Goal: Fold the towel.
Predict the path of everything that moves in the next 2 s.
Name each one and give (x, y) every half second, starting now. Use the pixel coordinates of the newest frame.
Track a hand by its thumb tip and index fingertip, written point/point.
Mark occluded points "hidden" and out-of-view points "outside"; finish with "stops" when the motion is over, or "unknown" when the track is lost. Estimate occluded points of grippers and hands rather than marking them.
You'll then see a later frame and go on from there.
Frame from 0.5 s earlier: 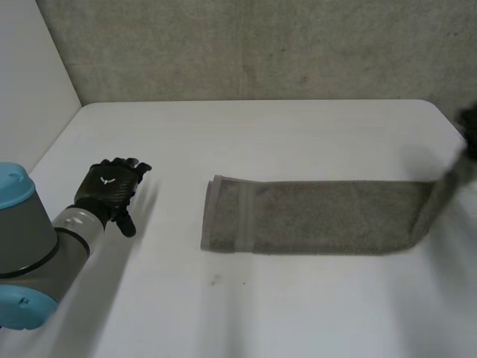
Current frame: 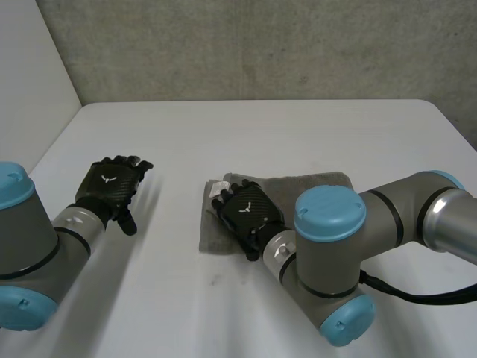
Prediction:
gray towel: (277, 213) (284, 215) (259, 213) (251, 213) (250, 214)
left robot hand: (131, 232)/(152, 166) (147, 233)/(171, 166) (151, 229)/(174, 161) (177, 220)/(195, 150) (209, 211)/(222, 138)
right robot hand: (253, 257)/(215, 203) (335, 240)/(327, 203) (244, 248)/(228, 221) (245, 233)/(227, 192) (281, 209)/(262, 150)

